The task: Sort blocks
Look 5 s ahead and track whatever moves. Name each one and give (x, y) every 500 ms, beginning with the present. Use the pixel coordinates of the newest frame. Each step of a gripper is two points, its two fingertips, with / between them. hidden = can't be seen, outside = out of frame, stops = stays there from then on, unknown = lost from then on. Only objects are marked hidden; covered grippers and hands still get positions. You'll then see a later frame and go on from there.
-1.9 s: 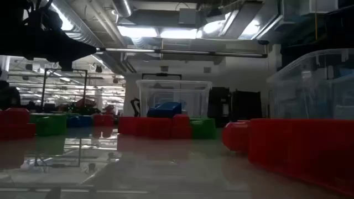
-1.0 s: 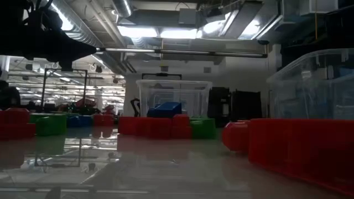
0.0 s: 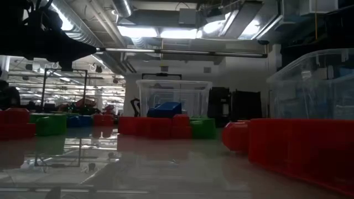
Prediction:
small green block: (199, 124) (199, 124) (199, 124) (199, 124) (199, 124) (199, 124) (199, 124) (199, 124) (199, 124) (199, 122) (200, 113)
robot's left gripper: (95, 52)/(95, 52) (95, 52)/(95, 52) (96, 51)/(96, 51) (95, 34)/(95, 34) (93, 22)/(93, 22) (94, 25)/(94, 25) stops
robot's right gripper: (281, 56)/(280, 56) (275, 53)/(275, 52) (276, 51)/(276, 51) (274, 27)/(274, 27) (229, 21)/(229, 20) (197, 65)/(195, 64) (206, 92)/(197, 86) (206, 105)/(204, 101) (196, 112)/(199, 109) (196, 117)/(200, 114) (199, 131)/(202, 127)

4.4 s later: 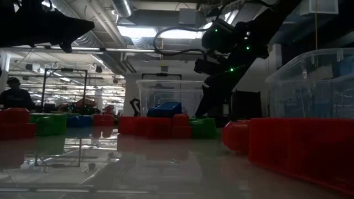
small green block: (199, 124) (199, 115) (200, 106) (200, 97) (194, 67) (193, 102) hidden hidden hidden hidden hidden
blue block: (165, 111) (165, 111) (165, 111) (165, 111) (165, 111) (165, 111) (165, 111) (165, 111) (165, 111) (168, 111) (172, 112)
robot's right gripper: (197, 116)/(201, 114) (199, 132)/(202, 128) (201, 131)/(200, 128) (197, 100)/(194, 98) (189, 66)/(188, 64) (189, 78)/(190, 75) (195, 65)/(192, 63) (203, 87)/(193, 85) (195, 115)/(190, 114) (197, 133)/(193, 129) (196, 132)/(193, 128)

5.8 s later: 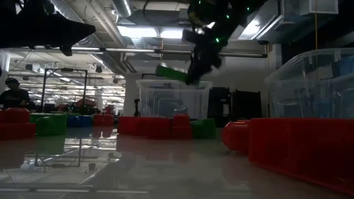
long green block: (175, 75) (178, 60) (181, 107) (166, 119) stops
green block: (202, 128) (202, 128) (202, 128) (202, 128) (202, 128) (202, 129) (201, 129) (200, 127) (202, 124) (204, 112) (200, 69)
robot's right gripper: (186, 81)/(185, 79) (187, 69)/(188, 65) (187, 68)/(187, 64) (199, 71)/(188, 68) (223, 100)/(199, 92) (218, 123)/(193, 110) (211, 137)/(191, 128) (203, 132)/(198, 129) (198, 123)/(195, 121) (196, 111)/(195, 110) (193, 65)/(193, 64)

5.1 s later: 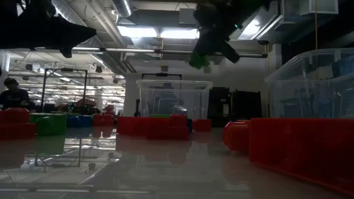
green block: (199, 61) (194, 60) (191, 70) (188, 80) hidden hidden hidden hidden hidden hidden hidden
green block: (48, 124) (48, 124) (48, 124) (48, 124) (48, 124) (48, 124) (48, 124) (48, 124) (48, 124) (51, 125) (87, 91)
robot's left gripper: (96, 34)/(96, 34) (96, 34)/(96, 34) (96, 34)/(96, 34) (96, 34)/(96, 34) (97, 36)/(96, 32) (110, 38)/(108, 29) (99, 55)/(90, 46) (63, 94)/(46, 90) (53, 119)/(33, 120) (55, 136)/(36, 140) (84, 103)/(73, 103)
robot's right gripper: (192, 57)/(192, 57) (190, 55)/(190, 55) (184, 76)/(184, 73) (187, 71)/(188, 64) (195, 62)/(195, 56) (212, 46)/(201, 41) (222, 51)/(211, 44) (208, 36)/(204, 31) (206, 48)/(201, 41) stops

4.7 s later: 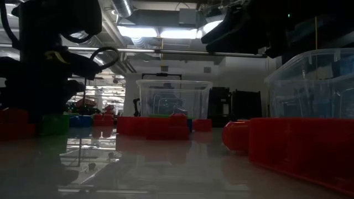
green block: (53, 125) (110, 68) (157, 41) (153, 72) hidden hidden hidden hidden hidden hidden hidden
robot's left gripper: (55, 132)/(41, 135) (123, 72)/(117, 71) (161, 45)/(165, 45) (154, 69)/(160, 70) (145, 57)/(150, 57) (91, 52)/(92, 46) (54, 61)/(54, 60) (14, 102)/(12, 104) outside outside outside

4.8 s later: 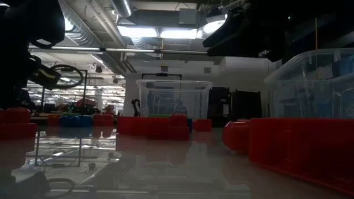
long green block: hidden (40, 85) (90, 69) (147, 55) (156, 68) (154, 86) (152, 94) (149, 102) (147, 107) stops
robot's left gripper: outside (39, 107)/(36, 106) (127, 59)/(127, 56) (159, 42)/(163, 40) (164, 58)/(169, 60) (157, 71)/(163, 73) (144, 49)/(148, 47) (83, 58)/(83, 53) (22, 73)/(22, 67) outside outside

